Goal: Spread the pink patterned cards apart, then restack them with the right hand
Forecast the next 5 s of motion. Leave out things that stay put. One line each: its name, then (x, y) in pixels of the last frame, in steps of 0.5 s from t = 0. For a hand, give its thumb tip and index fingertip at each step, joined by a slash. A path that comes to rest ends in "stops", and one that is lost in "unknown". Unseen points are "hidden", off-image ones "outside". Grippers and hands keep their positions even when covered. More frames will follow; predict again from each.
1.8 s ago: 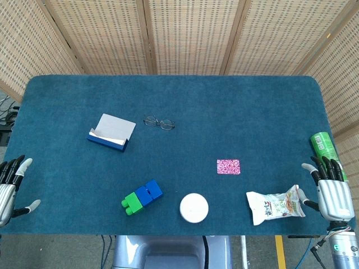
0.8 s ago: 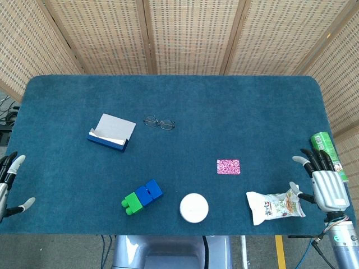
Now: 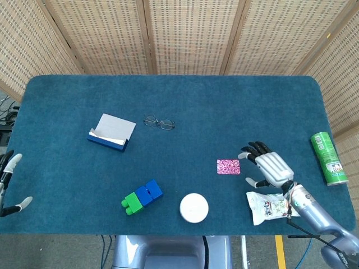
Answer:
pink patterned card: (228, 166) (228, 166) (228, 166) (229, 165) (229, 163) (231, 157) (231, 154) (231, 154) (232, 153) (232, 150) (232, 148)
right robot hand: (246, 179)/(238, 156) (241, 187)/(231, 168) (239, 188)/(229, 170) (239, 188)/(228, 170) (240, 185)/(229, 168) (241, 176)/(230, 160) (241, 169)/(231, 153) (242, 171)/(232, 155) (243, 172)/(233, 157) (242, 169)/(232, 154) (238, 174)/(228, 159)

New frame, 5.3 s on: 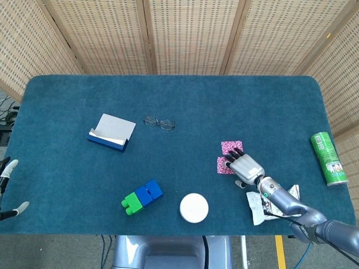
pink patterned card: (228, 164) (231, 165) (241, 166) (247, 166) (247, 166) (250, 165) stops
right robot hand: (236, 182)/(224, 166) (239, 184)/(228, 169) (250, 187)/(239, 171) (259, 187)/(247, 171) (255, 185)/(244, 169) (259, 184)/(249, 168) (262, 183)/(252, 167) (257, 184)/(247, 168) (265, 184)/(255, 168) (248, 182)/(239, 164) (236, 178)/(228, 159)

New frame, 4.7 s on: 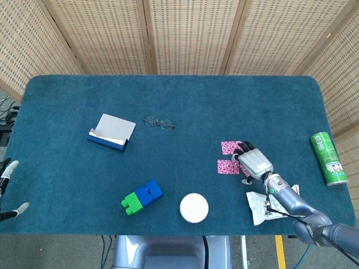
left robot hand: (28, 203)/(17, 162) (22, 205)/(11, 163) stops
right robot hand: (242, 181)/(233, 161) (231, 176)/(224, 157) (232, 176)/(226, 158) stops

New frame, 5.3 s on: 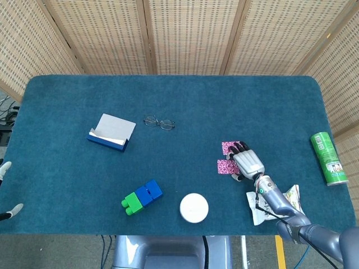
pink patterned card: (228, 167) (229, 168) (228, 167) (228, 159) (233, 149) (234, 145) stops
right robot hand: (232, 175)/(228, 159) (232, 175)/(228, 160) (231, 174)/(228, 160) (231, 166)/(230, 149) (236, 156)/(233, 142) (237, 154)/(235, 140) (241, 155)/(237, 141) (246, 160)/(242, 146) (253, 171)/(247, 156) (254, 174)/(249, 160) (254, 175)/(249, 160)

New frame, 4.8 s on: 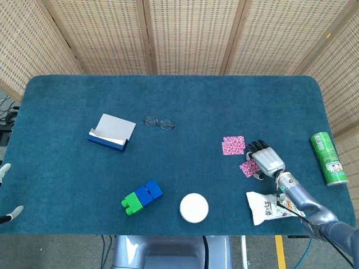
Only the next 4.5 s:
pink patterned card: (251, 167) (252, 167) (251, 163) (242, 153) (235, 147) stops
left robot hand: (22, 207)/(10, 164) (22, 207)/(9, 165) (22, 207)/(9, 164) (21, 207)/(7, 165) (16, 209)/(2, 167) (15, 209)/(0, 167) (14, 210)/(0, 168) (15, 209)/(0, 167) (18, 206)/(4, 164) (26, 207)/(14, 165)
right robot hand: (254, 175)/(248, 160) (254, 174)/(249, 160) (252, 171)/(248, 156) (244, 160)/(239, 145) (237, 156)/(233, 141) (238, 152)/(234, 138) (238, 152)/(233, 137) (237, 150)/(233, 133) (253, 150)/(252, 131) (283, 167)/(286, 146)

